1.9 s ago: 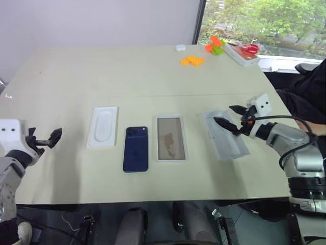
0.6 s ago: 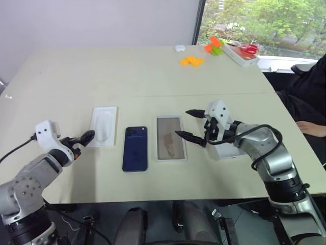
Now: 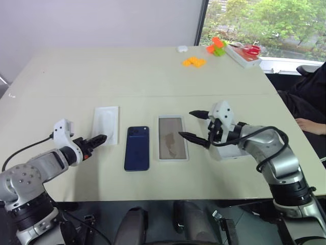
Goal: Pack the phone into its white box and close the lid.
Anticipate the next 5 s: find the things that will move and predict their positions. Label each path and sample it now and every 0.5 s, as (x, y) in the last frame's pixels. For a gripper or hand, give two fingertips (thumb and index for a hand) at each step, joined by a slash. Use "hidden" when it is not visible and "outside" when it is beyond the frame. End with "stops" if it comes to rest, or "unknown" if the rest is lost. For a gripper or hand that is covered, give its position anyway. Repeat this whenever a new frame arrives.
white insert tray: (105, 126) (110, 122) (149, 119) (169, 128) (170, 133) (172, 133) (173, 136) stops
left gripper: (107, 136)/(99, 142) (104, 136)/(102, 139) (140, 136)/(137, 139) (159, 143)/(157, 146) (162, 145)/(160, 148) (164, 146)/(162, 151) (171, 144)/(160, 151) (129, 132)/(109, 125) (129, 169)/(116, 150) (130, 170)/(118, 151) (121, 154)/(104, 145)
right gripper: (178, 132)/(189, 113) (178, 133)/(189, 113) (178, 132)/(189, 112) (180, 133)/(191, 113) (184, 134)/(194, 114) (186, 136)/(196, 115) (186, 135)/(196, 115) (178, 131)/(186, 116) (171, 135)/(172, 133) (169, 134)/(171, 132) (164, 126)/(166, 124)
human hand: (296, 119)/(295, 124) (299, 124)/(298, 128) (303, 128)/(302, 133) (300, 125)/(299, 130) (296, 117)/(294, 121) (298, 121)/(296, 126) (299, 124)/(298, 128) (299, 122)/(298, 126) (299, 116)/(297, 121) (297, 115)/(295, 119) (294, 114)/(293, 118)

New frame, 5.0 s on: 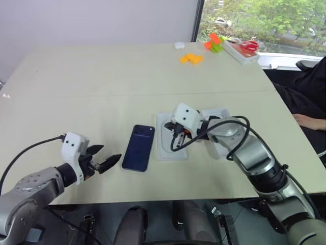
white insert tray: (173, 136) (173, 136) (174, 135) (175, 134) (177, 134) (178, 134) (178, 134) (179, 134) stops
dark blue phone: (140, 148) (140, 148) (140, 148) (140, 148) (139, 148) (135, 151) (132, 153) (131, 150) (131, 145) (159, 133) (178, 132)
white box base: (173, 138) (173, 138) (174, 136) (175, 135) (177, 135) (178, 135) (178, 135) (179, 135) stops
left gripper: (121, 154)/(104, 145) (116, 151)/(98, 145) (121, 151)/(103, 147) (130, 154)/(117, 153) (139, 153)/(127, 155) (144, 152)/(133, 156) (144, 150)/(136, 154) (138, 148)/(133, 152) (131, 146)/(128, 149) (160, 133)/(157, 135) (179, 133)/(176, 135)
right gripper: (164, 126)/(166, 124) (153, 140)/(155, 137) (151, 146)/(152, 143) (151, 148)/(152, 145) (150, 148)/(151, 145) (145, 150)/(146, 147) (144, 150)/(145, 148) (153, 143)/(154, 140) (163, 133)/(164, 131) (194, 123)/(195, 121) (216, 125)/(217, 123)
human hand: (294, 114)/(293, 118) (296, 116)/(295, 120) (296, 116)/(294, 120) (294, 117)/(293, 121) (296, 119)/(295, 123) (296, 118)/(294, 122) (294, 117)/(293, 121) (295, 117)/(294, 122) (296, 118)/(295, 122) (301, 120)/(300, 124) (306, 122)/(304, 126)

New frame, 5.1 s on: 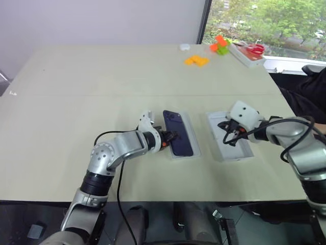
left gripper: (178, 134)/(176, 136) (180, 135)/(177, 137) (183, 133)/(176, 136) (185, 130)/(170, 136) (160, 131)/(147, 133) (133, 134)/(122, 131) (133, 142)/(129, 140) (132, 143)/(129, 141) (133, 145)/(130, 143) (144, 143)/(142, 141) (156, 145)/(154, 144)
right gripper: (218, 126)/(219, 124) (214, 132)/(215, 131) (212, 133)/(213, 131) (211, 133)/(212, 131) (208, 130)/(209, 128) (204, 126)/(205, 125) (180, 117)/(181, 115) (174, 122)/(176, 120) (179, 117)/(181, 115) (196, 133)/(198, 131) (191, 143)/(192, 141)
human hand: (307, 122)/(305, 127) (302, 121)/(302, 126) (303, 123)/(304, 128) (306, 126)/(306, 131) (307, 129)/(306, 134) (307, 131)/(306, 136) (302, 125)/(301, 130) (295, 114)/(294, 118) (294, 113)/(294, 117) (296, 120)/(295, 125) (302, 128)/(302, 133)

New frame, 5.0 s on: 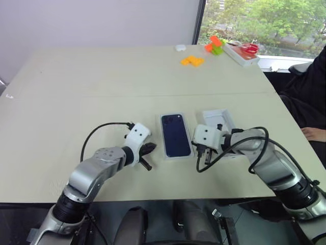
dark blue phone: (176, 135) (178, 136) (180, 138) (182, 141) stops
white box base: (176, 136) (178, 137) (180, 139) (182, 141) stops
white box lid with phone picture: (225, 134) (226, 134) (226, 134) (225, 134) (225, 134) (225, 134) (221, 131) (200, 129) (166, 132) (154, 133) (175, 138)
left gripper: (156, 145)/(154, 144) (163, 145)/(162, 144) (165, 146)/(164, 145) (167, 146)/(165, 145) (168, 146)/(167, 145) (166, 155)/(164, 154) (166, 158)/(164, 157) (154, 148)/(152, 147) (136, 135)/(134, 134) (145, 130)/(143, 129) (175, 134)/(173, 133)
right gripper: (191, 143)/(192, 141) (193, 146)/(194, 144) (196, 146)/(197, 143) (199, 142)/(200, 138) (202, 138)/(203, 133) (206, 145)/(218, 135) (211, 145)/(214, 139) (193, 139)/(195, 137) (161, 136)/(166, 139) (159, 120)/(165, 126) (191, 111)/(194, 115)
human hand: (302, 128)/(302, 133) (302, 127)/(302, 132) (298, 121)/(297, 125) (295, 117)/(295, 121) (292, 113)/(292, 117) (296, 117)/(294, 121) (292, 112)/(291, 116) (289, 110)/(289, 114) (288, 110)/(288, 114) (292, 114)/(291, 118) (303, 118)/(301, 122)

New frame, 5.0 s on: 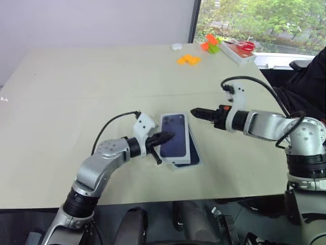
white box lid with phone picture: (175, 138) (177, 138) (179, 138) (183, 139) (185, 141) stops
left gripper: (175, 134)/(173, 133) (142, 135)/(140, 133) (162, 148)/(161, 146) (170, 151)/(168, 150) (170, 152)/(169, 151) (170, 152)/(169, 151) (170, 151)/(168, 149) (171, 149)/(169, 147) (171, 149)/(169, 147) (169, 148)/(167, 146) (174, 122)/(172, 121)
right gripper: (191, 111)/(194, 115) (199, 125)/(201, 127) (194, 133)/(195, 135) (198, 136)/(199, 137) (199, 138)/(201, 139) (200, 139)/(201, 141) (200, 140)/(201, 142) (201, 139)/(202, 141) (201, 140)/(202, 142) (205, 139)/(206, 141) (199, 149)/(200, 150)
human hand: (303, 118)/(301, 122) (298, 120)/(298, 124) (296, 117)/(295, 121) (298, 119)/(297, 124) (298, 119)/(297, 123) (297, 117)/(296, 121) (296, 116)/(295, 120) (299, 120)/(298, 124) (302, 126)/(302, 131) (302, 125)/(301, 129) (296, 117)/(295, 121)

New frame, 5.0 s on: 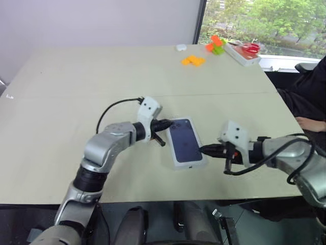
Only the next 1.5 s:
left gripper: (174, 122)/(172, 121) (165, 123)/(163, 122) (129, 120)/(127, 119) (99, 127)/(97, 127)
right gripper: (199, 149)/(200, 150) (200, 146)/(201, 147) (209, 122)/(210, 123) (215, 114)/(216, 116)
human hand: (296, 117)/(295, 121) (293, 115)/(293, 119) (297, 119)/(296, 123) (300, 124)/(299, 129)

